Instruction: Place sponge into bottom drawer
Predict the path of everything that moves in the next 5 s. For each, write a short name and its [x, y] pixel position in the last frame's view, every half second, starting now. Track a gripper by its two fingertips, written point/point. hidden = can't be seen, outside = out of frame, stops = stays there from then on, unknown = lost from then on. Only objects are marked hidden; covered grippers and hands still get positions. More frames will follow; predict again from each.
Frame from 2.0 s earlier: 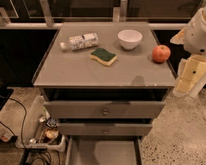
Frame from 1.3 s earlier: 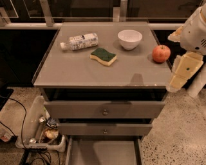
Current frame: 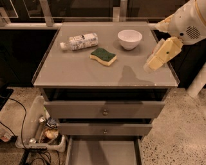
robot gripper with yellow fingers: [147, 70]/[156, 27] [138, 67]/[149, 26] [129, 66]/[142, 29] [121, 65]/[134, 34] [113, 64]/[127, 39] [108, 67]/[121, 41] [102, 69]/[115, 44] [100, 70]/[112, 46] [98, 69]/[109, 49] [99, 67]/[108, 50] [99, 65]/[107, 51]

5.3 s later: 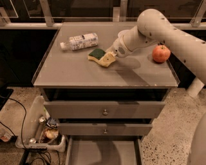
green and yellow sponge: [101, 57] [101, 60] [109, 66] [122, 78] [134, 89] [138, 100] [134, 121] [132, 132] [128, 137] [124, 138] [120, 140]
robot gripper with yellow fingers: [100, 63]/[106, 52] [102, 65]/[107, 54] [110, 74]/[115, 60] [123, 88]/[127, 70] [134, 101]/[138, 82] [138, 111]/[142, 92] [134, 132]/[137, 114] [131, 142]/[135, 125] [127, 147]/[131, 130] [123, 148]/[127, 132] [119, 150]/[123, 134]

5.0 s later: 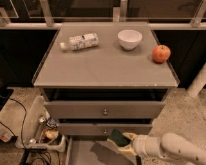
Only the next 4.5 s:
green and yellow sponge: [120, 140] [113, 147] [109, 150] [113, 149] [112, 150] [112, 150] [112, 151] stops
robot gripper with yellow fingers: [119, 150]/[123, 134] [112, 155]/[116, 141] [108, 158]/[112, 144] [112, 156]/[116, 143] [111, 157]/[115, 144] [112, 157]/[115, 145] [112, 158]/[116, 146] stops

